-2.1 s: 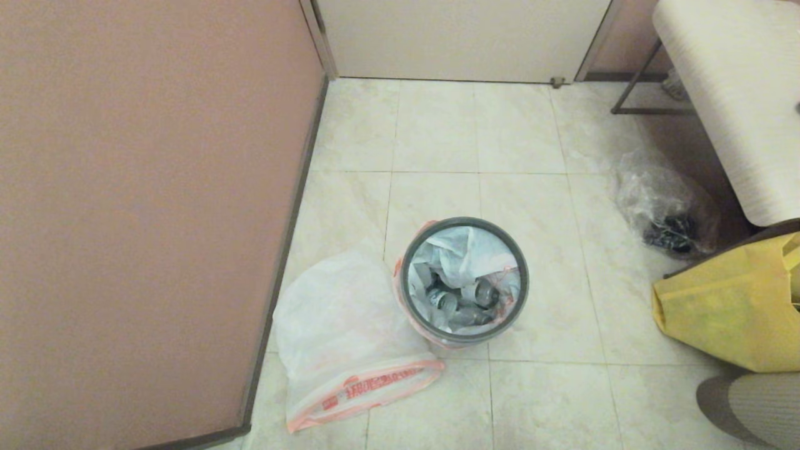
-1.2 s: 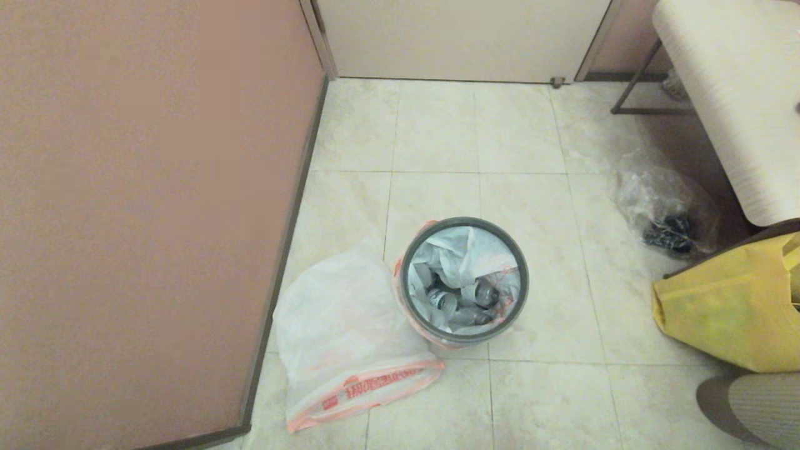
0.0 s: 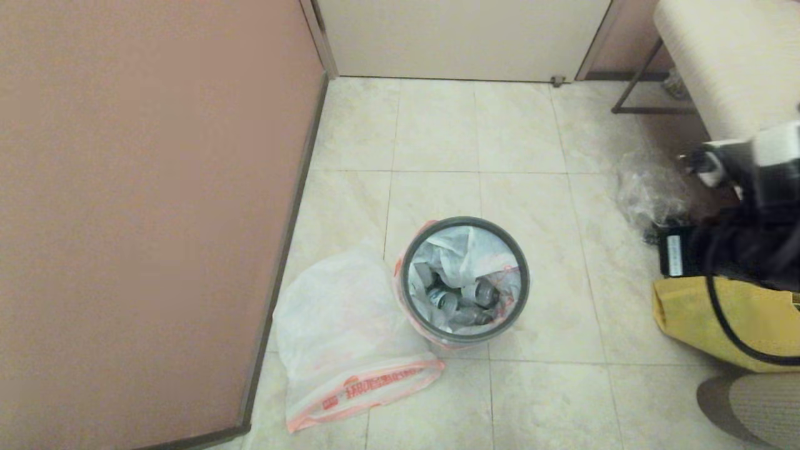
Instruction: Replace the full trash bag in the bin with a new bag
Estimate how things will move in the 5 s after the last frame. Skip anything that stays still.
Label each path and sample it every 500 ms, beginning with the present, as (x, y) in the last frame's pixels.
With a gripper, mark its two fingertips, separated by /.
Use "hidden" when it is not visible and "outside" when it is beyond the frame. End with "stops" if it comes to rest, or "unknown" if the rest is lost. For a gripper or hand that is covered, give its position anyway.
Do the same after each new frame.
gray retaining ring: (464, 280) (464, 280) (464, 280) (464, 280) (463, 282) (467, 290) (478, 306) (511, 329) (599, 349) (659, 371) (659, 395)
round black trash bin: (462, 283) (462, 283) (462, 283) (462, 283) (462, 284) (464, 291) (469, 299) stops
white trash bag full of bottles: (460, 283) (460, 283) (460, 283) (460, 283) (459, 284) (461, 293) (467, 301) stops
robot's right gripper: (668, 240)/(670, 239) (570, 275)/(571, 275) (525, 284)/(553, 282) (508, 286)/(552, 283) (523, 283)/(526, 282) (535, 282)/(536, 282) (545, 284)/(547, 284) (576, 303)/(577, 302) (702, 327)/(703, 327) (759, 361)/(761, 361) (723, 385)/(724, 386)

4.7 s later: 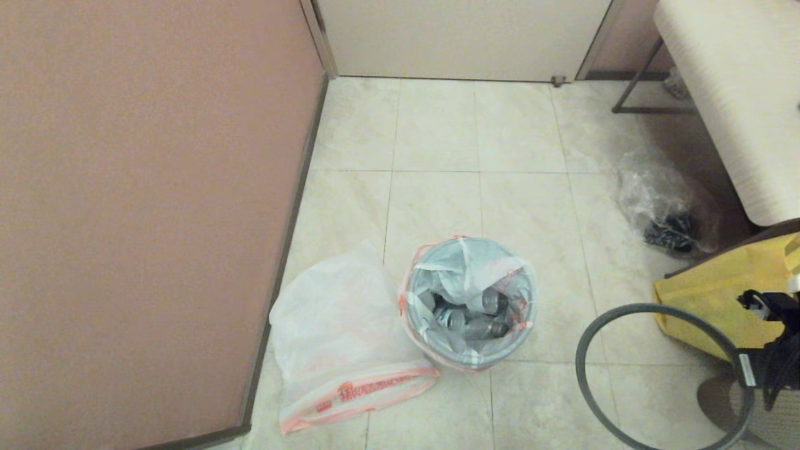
gray retaining ring: (665, 385) (653, 403) (626, 412) (610, 413) stops
round black trash bin: (470, 301) (470, 301) (470, 301) (470, 301) (470, 301) (470, 301) (470, 301) (470, 301) (470, 301) (466, 297) (457, 289)
white trash bag full of bottles: (469, 302) (469, 302) (469, 302) (469, 302) (469, 302) (469, 302) (469, 302) (469, 302) (469, 302) (465, 299) (456, 291)
robot's right gripper: (746, 372)/(747, 372) (716, 396)/(717, 396) (707, 421)/(733, 425) (701, 410)/(742, 413) (673, 368)/(675, 368) (629, 308)/(630, 308) (592, 299)/(593, 299) (580, 298)/(581, 298) (549, 315)/(550, 315) (539, 317)/(540, 318) (525, 284)/(526, 284)

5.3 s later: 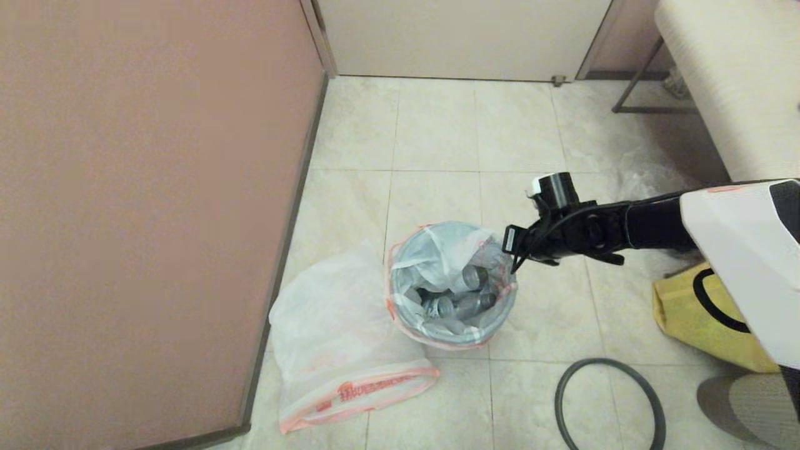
round black trash bin: (452, 285) (448, 287) (445, 289) (444, 287) (431, 263) (426, 254) (425, 259) (425, 268) (425, 278) (447, 300) (469, 323)
white trash bag full of bottles: (451, 286) (447, 289) (445, 290) (444, 288) (430, 262) (425, 252) (424, 258) (424, 268) (424, 278) (446, 301) (468, 325)
robot's right gripper: (513, 248)/(514, 248) (514, 261)/(514, 262) (534, 319)/(535, 319) (496, 340)/(497, 340) (477, 305)/(478, 305) (498, 284)/(499, 285) (472, 257)/(499, 267) (461, 265)/(488, 273) (482, 274)/(488, 275) (500, 276)/(506, 275) (503, 278)/(507, 274)

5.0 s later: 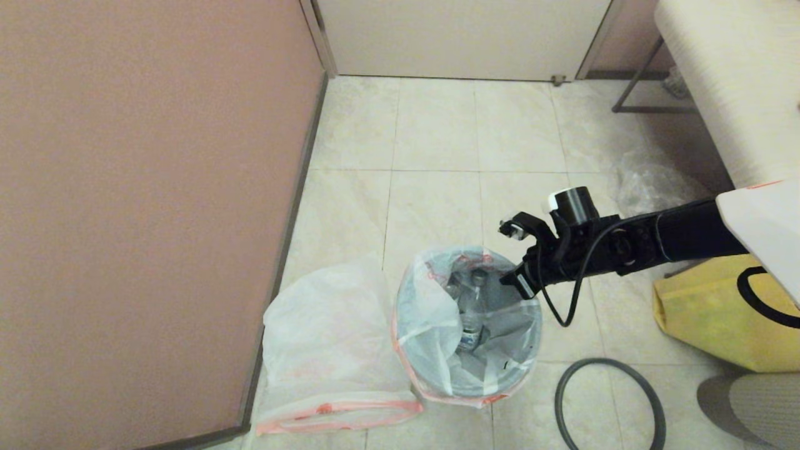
round black trash bin: (469, 323) (495, 325) (497, 326) (497, 328) (498, 329) (498, 329) (498, 329) (495, 329) (491, 329) (487, 327) (479, 314)
white trash bag full of bottles: (468, 325) (494, 327) (497, 329) (497, 332) (498, 333) (498, 333) (498, 333) (495, 332) (491, 331) (487, 329) (479, 316)
robot's right gripper: (503, 278)/(507, 274) (514, 271)/(517, 266) (513, 278)/(518, 262) (508, 276)/(527, 246) (579, 294)/(609, 291) (626, 351)/(627, 351) (586, 345)/(598, 346) (560, 353)/(591, 353) (556, 355)/(595, 355) (547, 349)/(587, 348) (539, 305)/(579, 312)

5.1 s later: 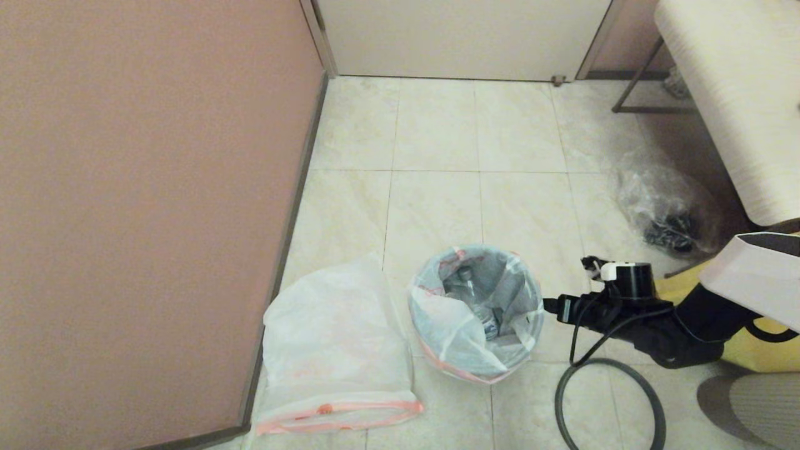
robot's right gripper: (537, 300)/(577, 308) (536, 298)/(576, 307) (530, 321)/(570, 327) (524, 326)/(564, 331) (524, 333)/(566, 333) (521, 335)/(548, 333) (523, 331)/(524, 331) (528, 329)/(528, 329) (540, 332)/(540, 332) (532, 330)/(533, 330) (535, 326)/(535, 326)

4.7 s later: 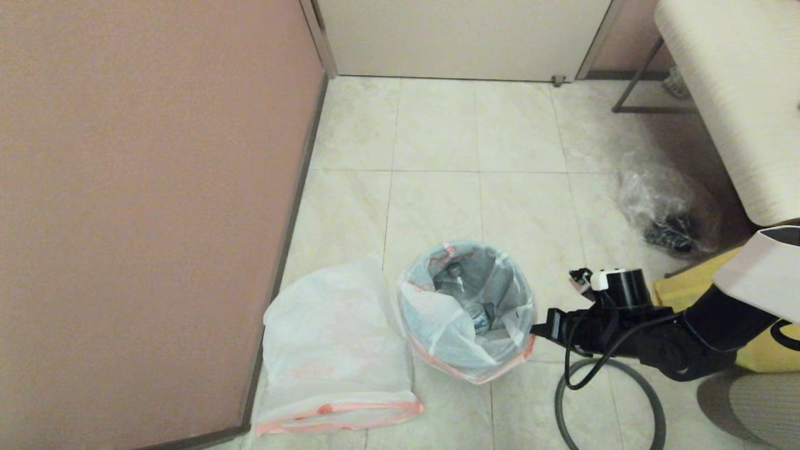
white trash bag full of bottles: (468, 311) (469, 311) (469, 311) (468, 312) (462, 307) (456, 301) (452, 296) (449, 290) (449, 289) (452, 294) (454, 295)
robot's right gripper: (532, 329)/(533, 329) (536, 324)/(536, 324) (536, 317)/(536, 317) (526, 314)/(526, 314) (512, 301)/(513, 301) (497, 276)/(497, 277) (483, 260)/(483, 261) (477, 245)/(477, 246) (481, 215)/(481, 216) (499, 175)/(499, 176) (535, 250)/(537, 252)

